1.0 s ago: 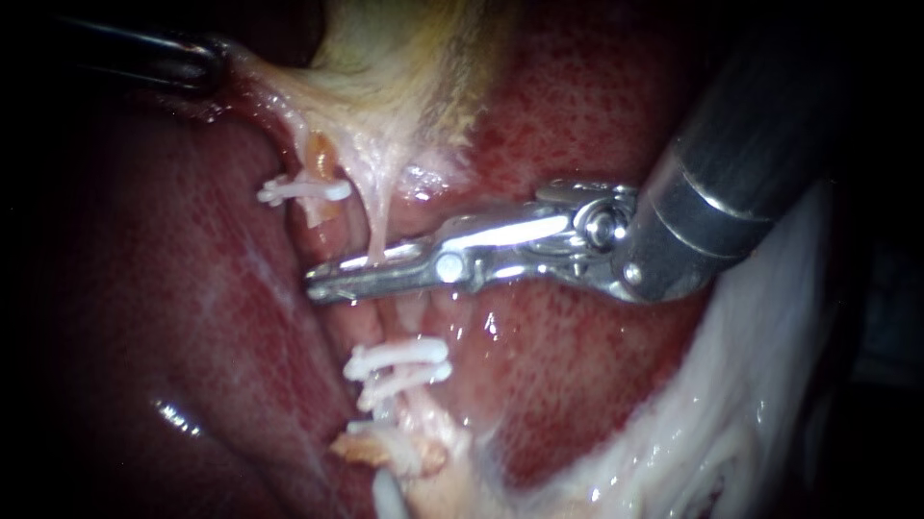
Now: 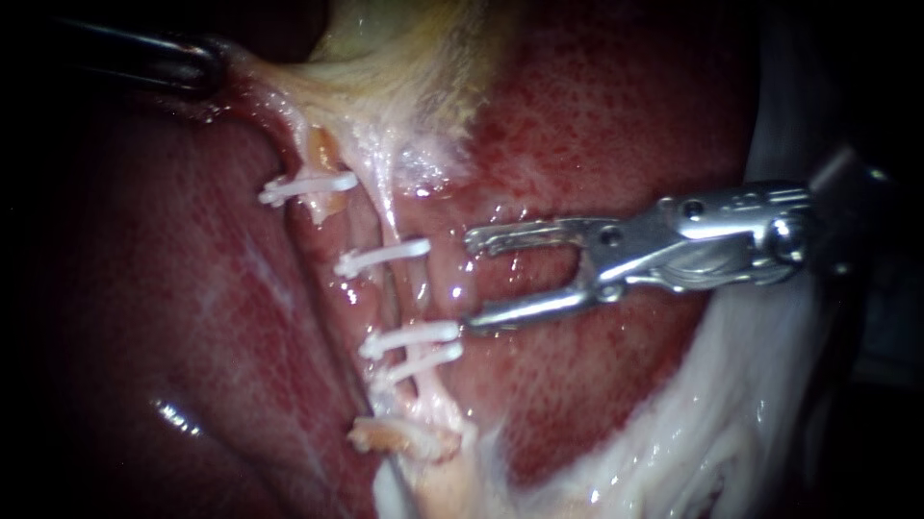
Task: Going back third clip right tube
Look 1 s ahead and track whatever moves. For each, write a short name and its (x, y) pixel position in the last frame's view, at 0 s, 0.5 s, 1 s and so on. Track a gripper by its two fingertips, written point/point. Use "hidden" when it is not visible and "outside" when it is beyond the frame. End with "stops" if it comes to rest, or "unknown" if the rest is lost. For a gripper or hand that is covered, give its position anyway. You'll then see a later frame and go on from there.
white surgical clip: (384, 258) (392, 258) (432, 262)
yellow-green gallbladder: (393, 75) (402, 75) (423, 84)
left gripper: (228, 59)/(221, 81) (238, 64)/(231, 87) (293, 111)/(283, 133)
right gripper: (468, 239)/(469, 323) (540, 247)/(541, 340) (564, 251)/(566, 347)

